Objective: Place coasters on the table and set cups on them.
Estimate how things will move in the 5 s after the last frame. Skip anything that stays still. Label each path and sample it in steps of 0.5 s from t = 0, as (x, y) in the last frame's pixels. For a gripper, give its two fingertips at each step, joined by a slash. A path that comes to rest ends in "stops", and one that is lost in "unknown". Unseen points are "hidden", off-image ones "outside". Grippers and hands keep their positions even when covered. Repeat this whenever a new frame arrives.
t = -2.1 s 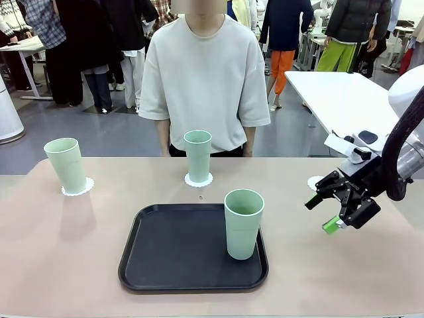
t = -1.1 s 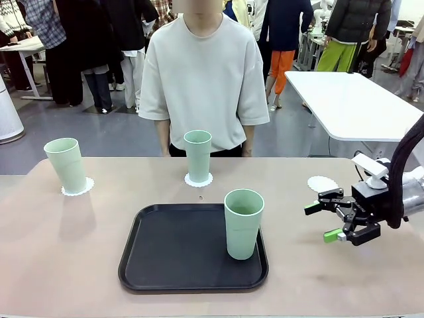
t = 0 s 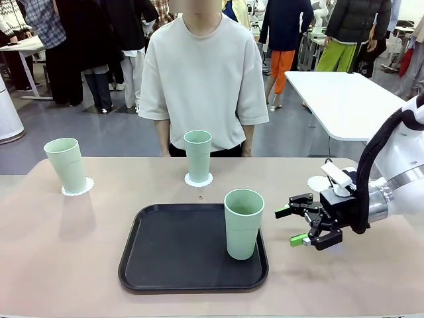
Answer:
robot's right gripper: (278, 216)/(292, 241) (277, 216)/(291, 241) (271, 207)/(283, 231) (264, 211)/(277, 235) (260, 209)/(272, 233) (253, 215)/(264, 238) (250, 216)/(261, 239) (247, 218)/(259, 241) (240, 219)/(252, 243) (230, 229)/(237, 243) (229, 229)/(237, 244)

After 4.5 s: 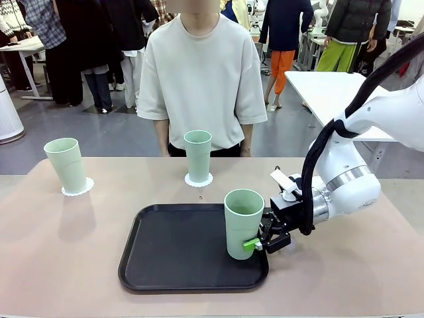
light green cup: (243, 224) (243, 222) (243, 210) (243, 173) (241, 156) (265, 123) (309, 97) (334, 92) (337, 92) (346, 119) (344, 137)
robot's right gripper: (230, 229)/(237, 243) (229, 229)/(237, 244) (230, 215)/(240, 234) (230, 165)/(238, 182) (229, 158)/(236, 173) (250, 128)/(255, 140) (296, 99)/(303, 105) (322, 98)/(332, 103) (322, 99)/(332, 104) (331, 123)/(343, 132) (330, 141)/(341, 149)

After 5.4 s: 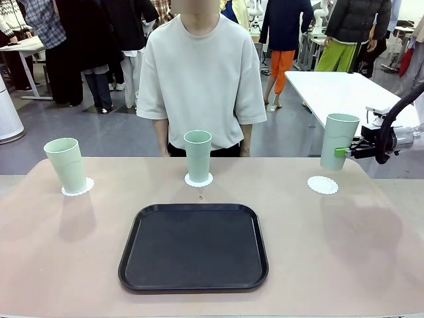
light green cup: (339, 142) (339, 143) (333, 149) (335, 155) (334, 158) (331, 161) (332, 163) stops
robot's right gripper: (325, 145)/(336, 152) (325, 146)/(336, 154) (320, 152)/(331, 160) (322, 157)/(333, 166) (319, 162)/(330, 172) (318, 163)/(329, 173) (318, 165)/(330, 174) (317, 166)/(329, 175) (317, 165)/(331, 176) (318, 167)/(333, 179) (319, 168)/(335, 178)

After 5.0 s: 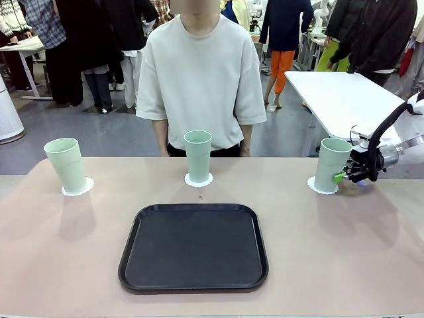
robot's right gripper: (319, 168)/(335, 178) (328, 171)/(343, 179) (348, 165)/(360, 172) (381, 153)/(387, 162) (386, 143)/(386, 157) (390, 142)/(389, 158) (389, 143)/(388, 158) (389, 143)/(387, 158) (421, 167)/(408, 170) outside outside

